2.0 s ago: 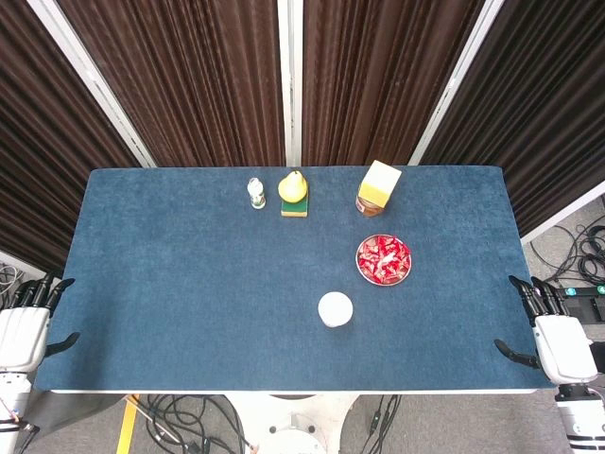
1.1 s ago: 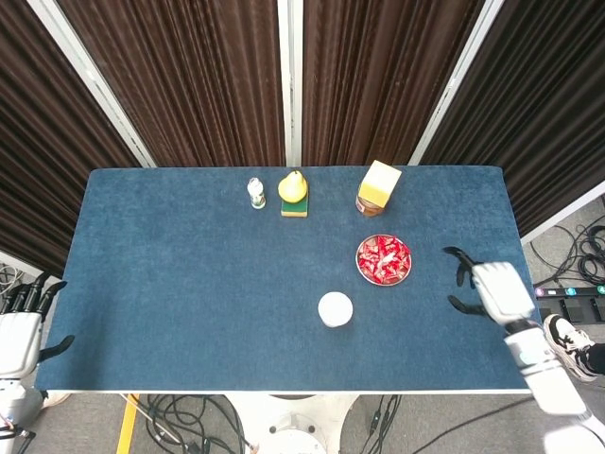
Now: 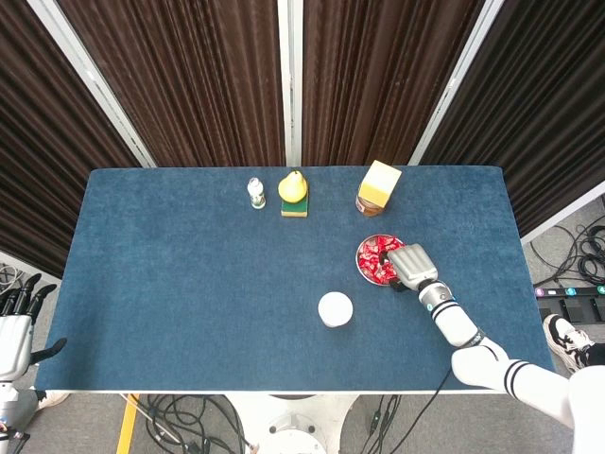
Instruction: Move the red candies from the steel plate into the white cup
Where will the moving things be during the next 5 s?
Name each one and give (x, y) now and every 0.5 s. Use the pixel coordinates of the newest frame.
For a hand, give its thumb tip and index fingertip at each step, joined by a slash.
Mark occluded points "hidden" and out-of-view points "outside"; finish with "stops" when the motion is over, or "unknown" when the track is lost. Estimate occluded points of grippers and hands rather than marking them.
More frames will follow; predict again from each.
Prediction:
red wrapped candy: (381, 273) (380, 273) (372, 272) (337, 297) (330, 309) stops
red wrapped candy: (368, 267) (368, 267) (368, 267) hidden (368, 267) (368, 267) (368, 267) (368, 267) (367, 268) (366, 269) (356, 275)
right robot hand: (390, 282)/(381, 262) (383, 280)/(376, 269) (375, 277)/(368, 266) (341, 301)/(331, 289) (343, 301)/(330, 286) (370, 281)/(359, 260) (375, 274)/(370, 256) (375, 274)/(371, 259) (370, 275)/(366, 261) (369, 274)/(365, 262) (358, 281)/(354, 269)

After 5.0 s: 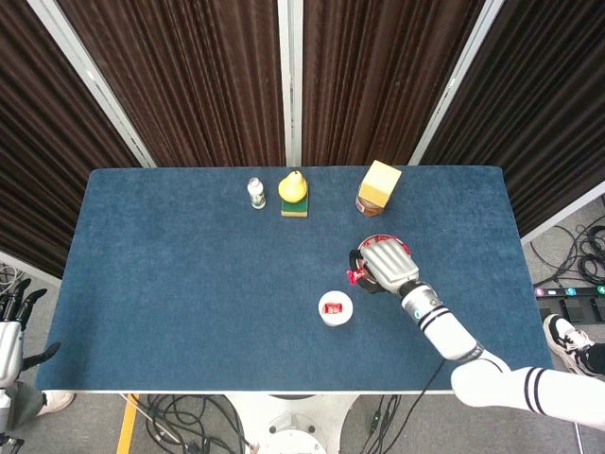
red wrapped candy: (356, 275) (339, 305) (334, 316) stops
red wrapped candy: hidden (370, 256) (370, 256) (370, 256) (370, 256) (369, 257) (368, 257) (367, 257) (365, 258) (357, 265) (332, 303)
left robot hand: (60, 342)/(47, 289) (62, 343)/(50, 289) (60, 343)/(49, 290) (62, 342)/(50, 288) (63, 342)/(51, 289) (63, 342)/(51, 289) (67, 342)/(56, 288) (75, 340)/(67, 287) (72, 341)/(64, 288) (76, 338)/(70, 285) (79, 338)/(75, 284)
right robot hand: (358, 281)/(354, 269) (342, 310)/(333, 299) (350, 303)/(336, 287) (375, 273)/(366, 253) (378, 269)/(372, 250) (379, 270)/(373, 249) (375, 269)/(370, 250) (372, 267)/(369, 252) (369, 265)/(366, 253) (363, 270)/(355, 257) (337, 307)/(329, 295)

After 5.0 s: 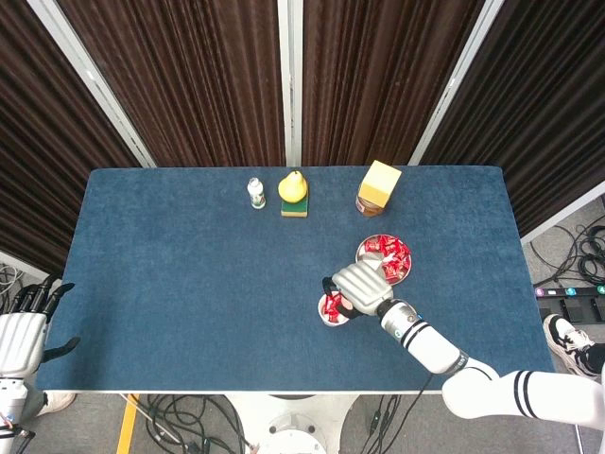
red wrapped candy: (390, 271) (390, 271) (390, 271) (390, 271) (388, 270) (384, 270) (383, 269) (381, 266) (349, 281) (334, 304) (336, 307)
left robot hand: (79, 338)/(75, 284) (78, 339)/(72, 285) (78, 340)/(71, 286) (78, 340)/(73, 287) (78, 341)/(70, 288) (74, 343)/(67, 290) (73, 344)/(65, 291) (72, 344)/(64, 291) (76, 342)/(68, 288) stops
right robot hand: (337, 307)/(329, 295) (337, 310)/(323, 296) (374, 271)/(365, 254) (405, 280)/(397, 258) (395, 278)/(387, 261) (391, 278)/(382, 260) (386, 276)/(380, 261) (382, 271)/(377, 260) (349, 287)/(342, 274) (337, 309)/(325, 297) (346, 300)/(331, 282)

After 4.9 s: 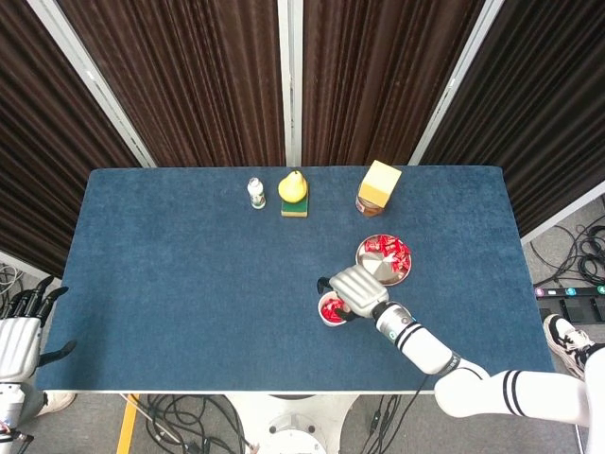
red wrapped candy: (372, 247) (372, 247) (372, 247) (372, 249) (372, 252) (368, 255) (365, 257) (366, 258) (348, 282) (333, 303) (332, 307)
right robot hand: (337, 310)/(320, 292) (384, 261)/(375, 239) (383, 261)/(376, 238) (382, 262)/(376, 241) (381, 263)/(375, 244) (377, 264)/(371, 248) (373, 264)/(367, 249) (371, 265)/(365, 250) (352, 288)/(344, 275) (339, 308)/(328, 298) (345, 297)/(332, 282)

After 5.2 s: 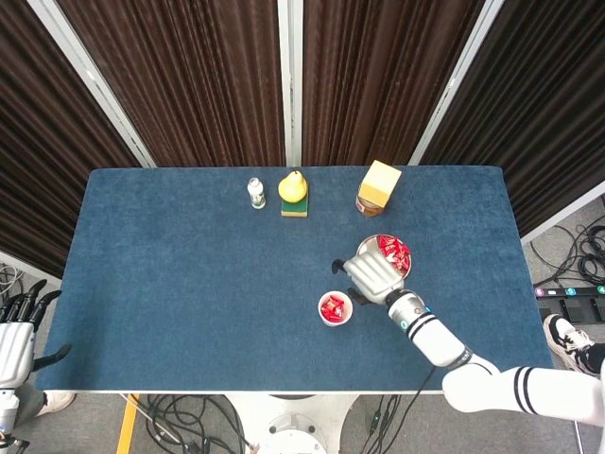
red wrapped candy: (400, 265) (398, 265) (397, 265) (396, 266) (393, 265) (382, 263) (341, 296) (334, 302) stops
right robot hand: (349, 290)/(335, 272) (397, 265)/(389, 245) (400, 269)/(394, 250) (400, 270)/(394, 254) (396, 271)/(391, 257) (385, 267)/(380, 256) (341, 303)/(334, 293) (337, 309)/(324, 297) (375, 274)/(365, 255) (409, 262)/(401, 238) (394, 263)/(388, 243)

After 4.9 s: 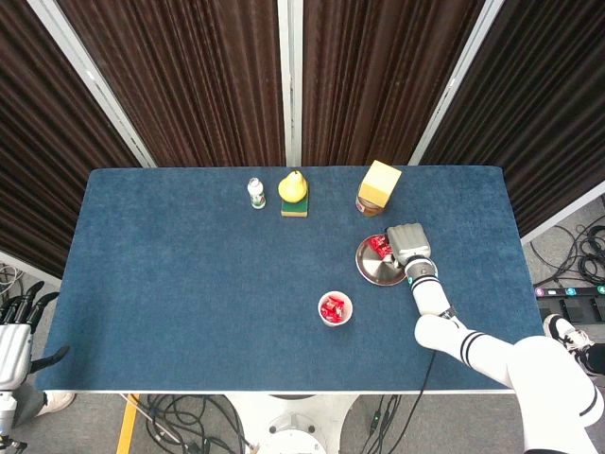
red wrapped candy: (386, 251) (384, 253) (385, 254) (371, 255) (341, 296) (337, 304) stops
red wrapped candy: hidden hidden hidden hidden (402, 253) (402, 253) (402, 253) (402, 253) (398, 254) (384, 259) (380, 261)
right robot hand: (395, 263)/(389, 243) (390, 262)/(385, 246) (390, 262)/(386, 248) (374, 261)/(369, 250) (341, 304)/(333, 295) (342, 308)/(332, 297) (365, 283)/(354, 267) (410, 260)/(404, 242) (410, 266)/(405, 245) (391, 266)/(387, 250) (388, 267)/(381, 248)

